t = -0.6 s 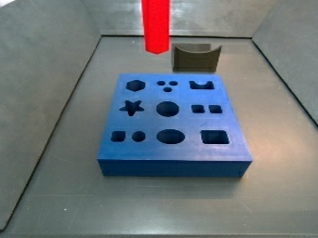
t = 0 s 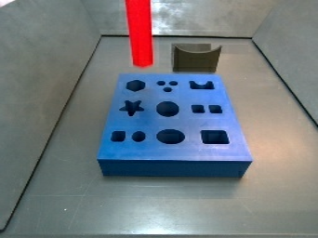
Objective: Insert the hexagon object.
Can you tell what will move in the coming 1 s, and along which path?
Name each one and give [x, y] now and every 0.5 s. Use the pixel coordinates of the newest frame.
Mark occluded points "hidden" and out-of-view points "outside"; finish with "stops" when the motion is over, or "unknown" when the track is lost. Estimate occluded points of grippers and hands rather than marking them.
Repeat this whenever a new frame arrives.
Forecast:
red hexagonal peg: [139, 22] [135, 40] [132, 47]

